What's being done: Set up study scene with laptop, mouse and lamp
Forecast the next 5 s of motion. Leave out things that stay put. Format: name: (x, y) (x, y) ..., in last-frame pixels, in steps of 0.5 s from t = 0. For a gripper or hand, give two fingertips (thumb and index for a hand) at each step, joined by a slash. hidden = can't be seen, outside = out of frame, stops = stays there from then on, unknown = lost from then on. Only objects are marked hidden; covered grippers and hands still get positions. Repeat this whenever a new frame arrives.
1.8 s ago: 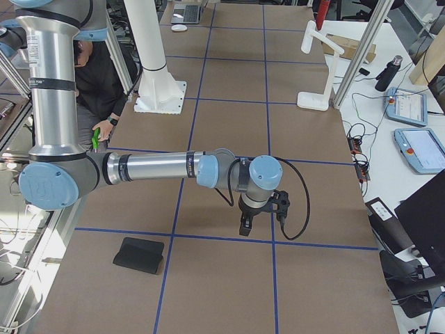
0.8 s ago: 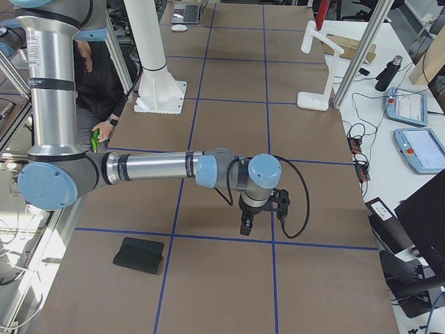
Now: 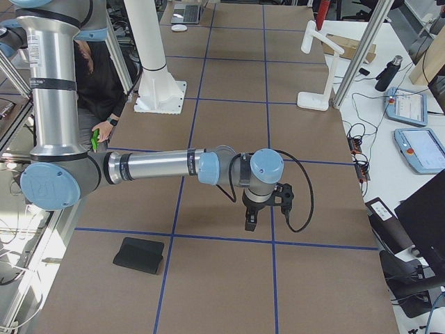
grey laptop: (188, 13) (188, 13) (188, 13) (188, 13) (188, 13) (188, 13) (188, 13) (190, 12) (192, 11) (195, 10) (205, 8)
hand on the left: (81, 49)/(75, 42) (81, 49)/(75, 42) (81, 49)/(75, 42) (81, 49)/(75, 42) (81, 49)/(75, 42) (80, 49)/(75, 42) (80, 49)/(74, 42) (83, 76)/(78, 72) (87, 111)/(83, 113) (91, 146)/(88, 152) (91, 146)/(88, 152)
robot's right gripper: (250, 201)/(248, 226) (250, 197)/(248, 221) (249, 192)/(245, 216) (250, 191)/(246, 215) (250, 188)/(246, 212) (250, 185)/(245, 209) stops

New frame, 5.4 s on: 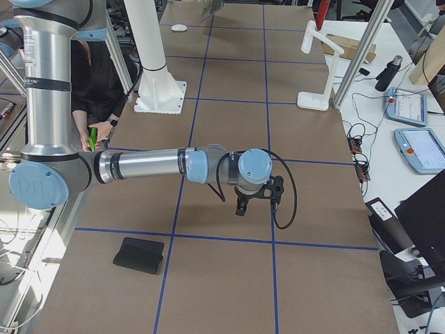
grey laptop: (213, 6) (227, 14) (238, 23) (234, 35) (232, 46) (234, 53) (235, 59) (235, 63) (236, 67) (239, 70) (243, 72)
reacher stick with green handle: (84, 168) (83, 169) (82, 171) (80, 173) (78, 176) (76, 176) stops
robot's left gripper: outside outside outside (245, 2)/(246, 2) (246, 13)/(247, 13) (249, 19)/(250, 19) (251, 26)/(252, 26) (250, 33)/(251, 33) (251, 38)/(252, 38) (256, 43)/(257, 43) (261, 47)/(262, 48)
robot's right gripper: (245, 184)/(240, 208) (245, 187)/(239, 211) (242, 191)/(236, 215) stops

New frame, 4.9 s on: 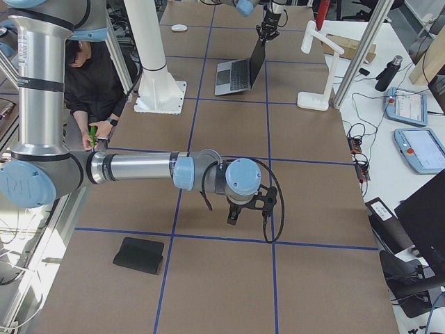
grey laptop: (242, 72) (246, 73) (249, 74) (252, 74) stops
reacher stick with green handle: (75, 174) (71, 174) (69, 175) (68, 175) (67, 174) (66, 174) (66, 173) (62, 176) (59, 179) (55, 182) (54, 176)
hand on the left: (92, 143)/(89, 150) (84, 143)/(80, 149) (79, 143)/(75, 148) (79, 142)/(75, 148) (79, 142)/(75, 148) (80, 141)/(75, 147) (81, 140)/(76, 146) (81, 139)/(77, 145) (82, 139)/(78, 144) (83, 138)/(79, 143) (88, 138)/(84, 144)
robot's left gripper: (260, 46)/(261, 47) (264, 50)/(265, 50) (268, 52)/(269, 52) (272, 52)/(272, 52) (272, 53)/(273, 53) (270, 51)/(279, 52) (270, 43)/(285, 44) (268, 26)/(284, 26) (265, 20)/(278, 23) (259, 17)/(269, 21) (255, 14)/(264, 20)
robot's right gripper: (241, 192)/(234, 216) (241, 192)/(234, 216) (241, 192)/(234, 217) (241, 193)/(234, 217) (241, 193)/(234, 217) (242, 192)/(235, 216) (242, 191)/(235, 215) (242, 186)/(236, 211) (229, 194)/(226, 219) (204, 219)/(205, 244) (188, 230)/(191, 255)

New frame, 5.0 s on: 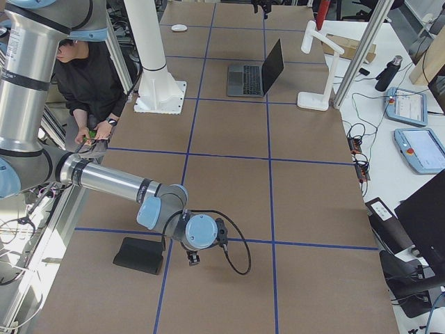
black mouse pad: (139, 255) (139, 255) (139, 255) (139, 255) (138, 256) (137, 256) (137, 257) (135, 256) (138, 252) (162, 230) (190, 205)
reacher stick with green handle: (54, 175) (49, 157) (47, 139) (52, 124) (54, 117) (57, 121) (65, 127) (77, 135) (80, 139) (82, 141) (85, 143)
robot's right gripper: (187, 230)/(191, 255) (176, 235)/(183, 258) (170, 237)/(177, 259) (161, 241)/(168, 263) (152, 243)/(158, 266) (150, 245)/(155, 267) (148, 246)/(153, 269) (148, 252)/(151, 263) (154, 251)/(154, 252) (169, 229)/(169, 229) (198, 190)/(198, 190)

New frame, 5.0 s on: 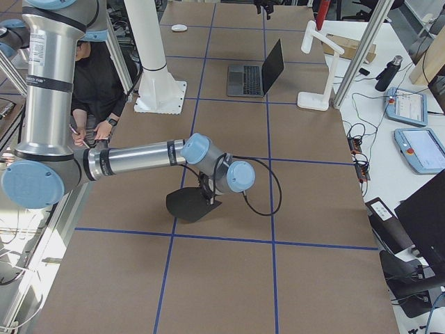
black mouse pad: (192, 204) (215, 168) (229, 142) (230, 131) (236, 127) (241, 122) (243, 121) (246, 120) (246, 118) stops
hand on the left: (84, 138)/(81, 145) (87, 139)/(85, 147) (90, 141)/(87, 148) stops
robot's right gripper: (199, 188)/(199, 188) (226, 156)/(226, 156) (232, 122)/(232, 122) (233, 116)/(233, 117) (239, 112)/(239, 112) (245, 107)/(245, 107) (251, 107)/(251, 107) (255, 106)/(255, 106) (254, 105)/(254, 105) stops

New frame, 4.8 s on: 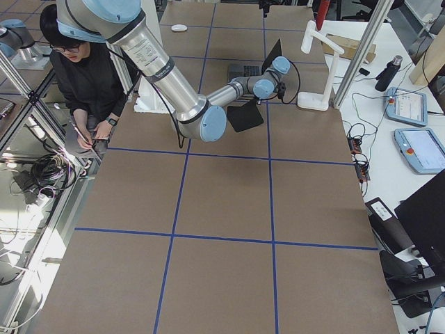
robot's left gripper: (259, 10)/(263, 18) (259, 10)/(263, 18) (259, 10)/(263, 18) (259, 10)/(264, 18) (259, 10)/(264, 18) (259, 10)/(264, 18) (259, 10)/(264, 18) (258, 9)/(261, 17) (246, 7)/(248, 15) (230, 5)/(233, 12) (217, 5)/(221, 11)
robot's right gripper: (252, 103)/(252, 103) (253, 103)/(253, 103) (253, 104)/(253, 104) (253, 105)/(253, 105) (255, 103)/(254, 109) (260, 96)/(260, 110) (269, 93)/(269, 107) (282, 102)/(282, 117) (287, 126)/(289, 141) (283, 147)/(287, 163) (268, 160)/(273, 177)

